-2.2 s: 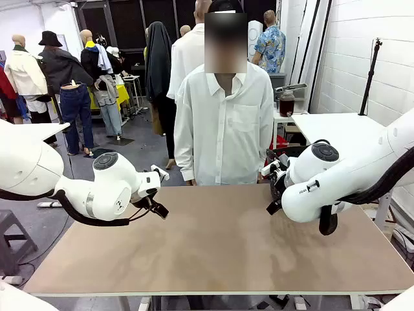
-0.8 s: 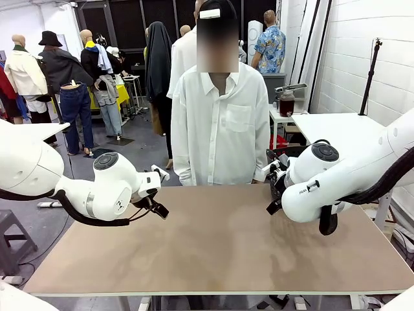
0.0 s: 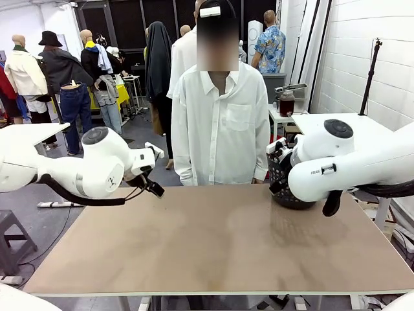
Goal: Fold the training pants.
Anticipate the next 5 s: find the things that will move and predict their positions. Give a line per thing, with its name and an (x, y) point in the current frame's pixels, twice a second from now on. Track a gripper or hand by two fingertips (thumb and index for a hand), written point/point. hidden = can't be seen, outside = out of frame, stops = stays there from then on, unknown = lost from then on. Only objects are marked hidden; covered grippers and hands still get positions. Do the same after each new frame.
gray training pants: hidden (295, 178) (295, 178) (295, 178) (295, 178) (295, 178) (295, 178) (298, 165) (312, 101) (327, 38) (227, 96)
left gripper: (161, 198)/(148, 174) (159, 179)/(146, 155) (159, 168)/(145, 145) stops
right gripper: (271, 194)/(283, 171) (274, 175)/(287, 152) (277, 165)/(290, 143) (278, 160)/(291, 138) stops
hand on the left: outside outside (200, 187)/(199, 194) outside outside outside outside outside outside outside (188, 133)/(199, 147)
hand on the right: (252, 183)/(254, 190) (252, 182)/(254, 189) (252, 182)/(255, 188) (254, 179)/(257, 186) (258, 150)/(261, 157) (278, 148)/(285, 156) (291, 165)/(299, 173) (295, 151)/(302, 159) (307, 78)/(314, 84) (319, 5)/(325, 9) (242, 59)/(239, 67)

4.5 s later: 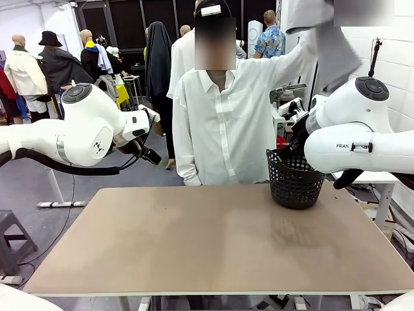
gray training pants: (327, 38) (227, 96) (205, 122) (205, 139) (210, 151) (211, 154) (213, 157) (216, 161) (218, 176) (221, 198) (222, 204)
hand on the left: outside (188, 133)/(199, 147) (192, 133)/(201, 145) (194, 133)/(200, 142) (185, 133)/(191, 140) (189, 131)/(192, 137) (196, 124)/(199, 130) (203, 117)/(206, 123) (199, 120)/(201, 127) (191, 132)/(191, 139) (194, 144)/(191, 149)
hand on the right: (319, 5)/(325, 9) (242, 59)/(239, 67) (222, 95)/(224, 106) (220, 123)/(227, 135) (227, 129)/(227, 136) (211, 118)/(213, 124) (214, 125)/(213, 131) (216, 131)/(213, 138) (227, 129)/(225, 134) (241, 128)/(243, 133) (246, 145)/(248, 151)

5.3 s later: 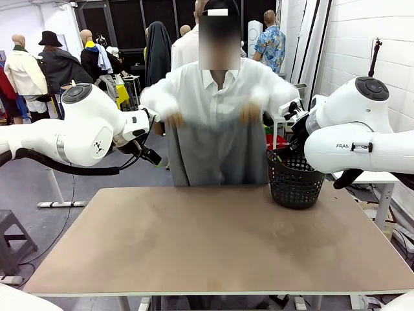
gray training pants: (218, 185) (218, 133) (219, 130) (220, 152) (224, 155) (224, 155) (223, 155) (216, 152) (211, 143) (211, 141) (211, 145)
hand on the left: (182, 119)/(181, 126) (173, 52)/(173, 61) (164, 22)/(164, 37) (179, 53)/(188, 49) (202, 63)/(202, 68) (205, 67)/(209, 72) (206, 65)/(212, 73) (210, 53)/(213, 62) (201, 38)/(202, 48) (201, 32)/(204, 42) (205, 40)/(208, 50)
hand on the right: (243, 113)/(244, 121) (251, 45)/(251, 53) (262, 23)/(258, 38) (250, 44)/(244, 59) (230, 64)/(224, 74) (229, 64)/(223, 73) (227, 58)/(224, 66) (223, 75)/(221, 82) (234, 127)/(231, 131) (238, 135)/(235, 140) (231, 92)/(226, 98)

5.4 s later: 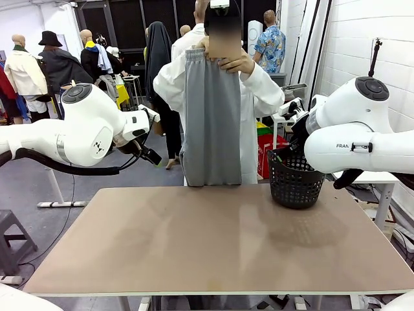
gray training pants: (212, 148) (222, 156) (217, 158) (214, 163) (212, 166) (210, 166) (208, 163) (209, 163) (216, 167) (219, 170) (219, 171)
hand on the left: (208, 47)/(212, 57) (209, 68)/(210, 77) (210, 70)/(212, 77) (209, 73)/(213, 79) (206, 82)/(208, 93) (206, 83)/(208, 95) (211, 77)/(213, 90) (215, 74)/(217, 87) (228, 78)/(228, 94) (234, 82)/(234, 98) (235, 84)/(235, 100)
hand on the right: (225, 57)/(218, 64) (229, 66)/(224, 74) (230, 72)/(226, 81) (221, 75)/(216, 81) (215, 79)/(209, 86) (220, 86)/(214, 92) (249, 104)/(253, 113) (264, 170)/(266, 178) outside outside (263, 174)/(266, 181)

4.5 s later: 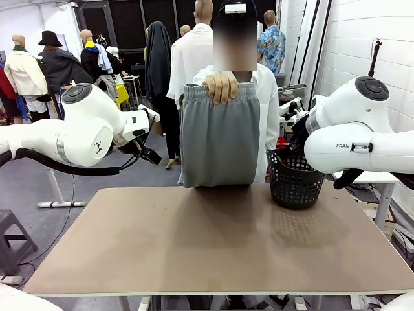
left gripper: (159, 165)/(146, 142) (159, 165)/(146, 142) (158, 167)/(145, 144) (152, 173)/(142, 151) (149, 172)/(144, 149) (151, 170)/(146, 148) (158, 164)/(156, 144) (168, 156)/(166, 134) (175, 152)/(172, 130) (184, 149)/(182, 127) (189, 148)/(188, 126)
right gripper: (279, 160)/(292, 138) (279, 160)/(292, 138) (279, 161)/(291, 139) (283, 164)/(289, 143) (287, 165)/(289, 144) (287, 165)/(287, 143) (280, 163)/(280, 140) (270, 157)/(269, 134) (265, 153)/(265, 131) (261, 150)/(261, 128) (259, 146)/(260, 125)
hand on the left: (234, 82)/(234, 98) (235, 84)/(235, 100) (234, 86)/(234, 103) (234, 88)/(234, 105) (233, 88)/(233, 105) (232, 88)/(233, 105) (234, 88)/(234, 105) (236, 89)/(236, 106) (238, 89)/(238, 106) stops

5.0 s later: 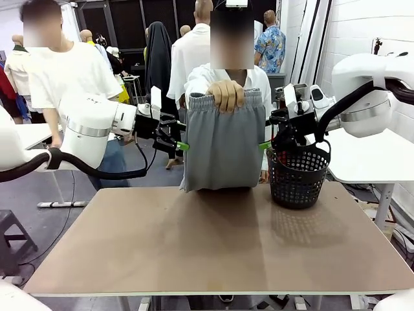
left gripper: (189, 148)/(188, 126) (193, 146)/(192, 123) (198, 143)/(197, 121) (203, 139)/(201, 118) (208, 136)/(206, 116) (211, 135)/(208, 115) (215, 129)/(212, 117) (216, 124)/(214, 119) stops
right gripper: (259, 146)/(260, 125) (257, 145)/(257, 123) (252, 143)/(253, 121) (248, 141)/(248, 119) (243, 139)/(244, 117) (240, 133)/(241, 113) (237, 128)/(238, 116) (236, 124)/(237, 119) (235, 122)/(236, 119) stops
hand on the left: (240, 90)/(241, 106) (239, 91)/(240, 108) (239, 90)/(239, 106) (238, 89)/(239, 105) (237, 87)/(238, 104) (236, 85)/(237, 102) (237, 83)/(237, 99) (236, 84)/(236, 100) (234, 86)/(235, 102) (232, 85)/(228, 95) (227, 81)/(215, 73)

